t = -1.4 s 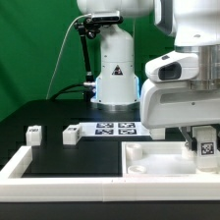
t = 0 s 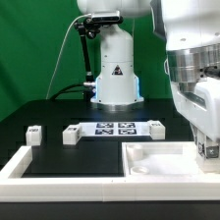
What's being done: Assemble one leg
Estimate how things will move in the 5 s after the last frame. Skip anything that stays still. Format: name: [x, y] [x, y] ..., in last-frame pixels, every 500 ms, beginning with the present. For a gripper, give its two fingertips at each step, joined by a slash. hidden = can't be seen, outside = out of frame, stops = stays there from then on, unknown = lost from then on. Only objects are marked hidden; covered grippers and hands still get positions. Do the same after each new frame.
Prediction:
gripper: [203, 148]/[210, 153] [206, 147]/[209, 154] [203, 141]/outside [195, 144]/outside [190, 149]/outside [194, 151]/[215, 150] [194, 151]/[213, 151] [197, 150]/[211, 154] [202, 149]/[208, 155] [207, 148]/[204, 155] [205, 144]/[205, 158]

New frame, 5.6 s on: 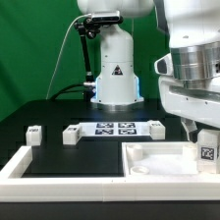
gripper: [198, 142]/outside [190, 145]/outside [192, 147]/outside [200, 147]/[218, 149] [201, 145]/[212, 150] [209, 145]/[209, 151] [211, 144]/[208, 151] [210, 140]/[211, 155] [198, 141]/outside [191, 143]/outside [184, 146]/outside

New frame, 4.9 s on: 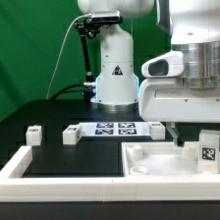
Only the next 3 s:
white table leg with tags: [209, 152] [205, 151] [205, 151] [205, 151] [206, 151] [204, 151] [203, 151]
gripper: [185, 146]/outside [195, 146]/[215, 147] [195, 146]/[211, 148] [200, 145]/[208, 150] [206, 144]/[207, 150] [207, 143]/[203, 151] [205, 140]/[208, 154]

